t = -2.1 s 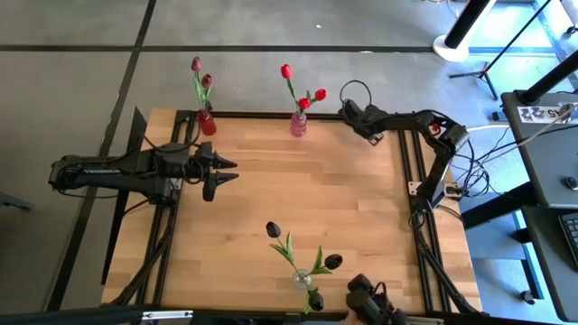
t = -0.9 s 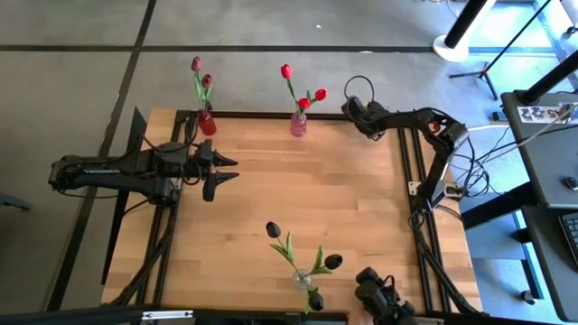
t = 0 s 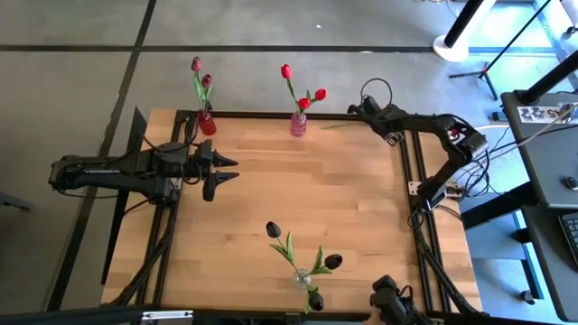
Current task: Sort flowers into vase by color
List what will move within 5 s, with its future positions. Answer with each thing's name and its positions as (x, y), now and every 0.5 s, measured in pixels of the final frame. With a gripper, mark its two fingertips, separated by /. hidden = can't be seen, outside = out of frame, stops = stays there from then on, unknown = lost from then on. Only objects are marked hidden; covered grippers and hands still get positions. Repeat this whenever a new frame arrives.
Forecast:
dark purple tulip: (362, 122) (362, 122) (362, 122) (362, 122) (362, 121) (363, 118) (363, 115) (346, 132) (305, 177) (290, 186) (284, 181)
robot's left gripper: (237, 165)/(238, 174) (238, 164)/(239, 174) (238, 163)/(239, 173) (238, 162)/(239, 173) (239, 162)/(239, 173) (238, 164)/(239, 174) (238, 163)/(239, 174) (238, 183)/(233, 195) (258, 204)/(250, 216) (276, 185)/(272, 197) (286, 184)/(281, 196)
robot's right gripper: (378, 122)/(383, 127) (380, 118)/(384, 124) (376, 126)/(376, 126) (383, 123)/(387, 127) (378, 116)/(388, 126) (372, 119)/(377, 124) (379, 107)/(379, 108) (344, 122)/(345, 122) (299, 182)/(299, 181) (289, 195)/(289, 195) (282, 188)/(282, 187)

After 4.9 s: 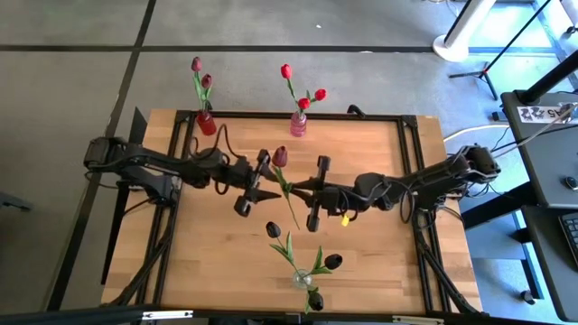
dark purple tulip: (284, 181) (283, 181) (281, 176) (266, 158) (184, 101) (182, 92) (182, 84) (184, 82) (183, 81) (185, 93) (188, 103)
robot's left gripper: (285, 184)/(280, 196) (288, 186)/(282, 198) (293, 190)/(292, 194) (277, 167)/(277, 167) (200, 107)/(200, 107) (188, 91)/(188, 91) (192, 84)/(193, 84) (193, 85)/(193, 85) (188, 82)/(188, 82) (193, 90)/(195, 90) (191, 108)/(198, 110)
robot's right gripper: (283, 187)/(283, 187) (281, 186)/(281, 185) (280, 183)/(280, 182) (290, 183)/(299, 166) (296, 206)/(305, 186) stops

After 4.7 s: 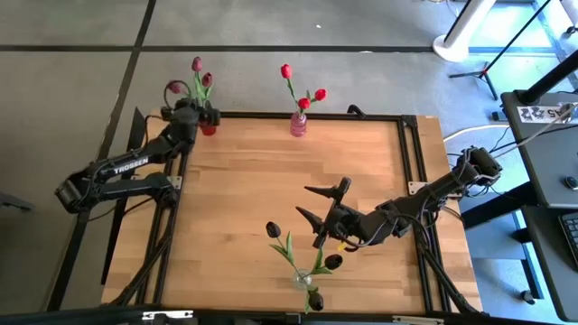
robot's left gripper: (192, 98)/(197, 98) (193, 117)/(201, 119) (204, 134)/(210, 138) (238, 171)/(236, 179) (243, 189)/(241, 197) (239, 190)/(236, 199) (236, 188)/(233, 197) (230, 194)/(225, 204) (231, 187)/(228, 196) (224, 187)/(220, 196) (219, 196)/(214, 205)
robot's right gripper: (297, 207)/(305, 188) (296, 204)/(303, 186) (296, 202)/(303, 184) (295, 205)/(302, 187) (294, 209)/(297, 190) (327, 198)/(329, 179) (351, 203)/(350, 187) (350, 177)/(351, 162) (364, 184)/(364, 181) (365, 185)/(365, 184) (366, 175)/(366, 175)

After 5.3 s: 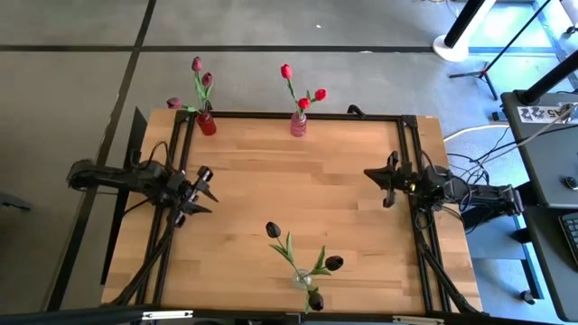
robot's left gripper: (218, 202)/(212, 211) (227, 195)/(224, 204) stops

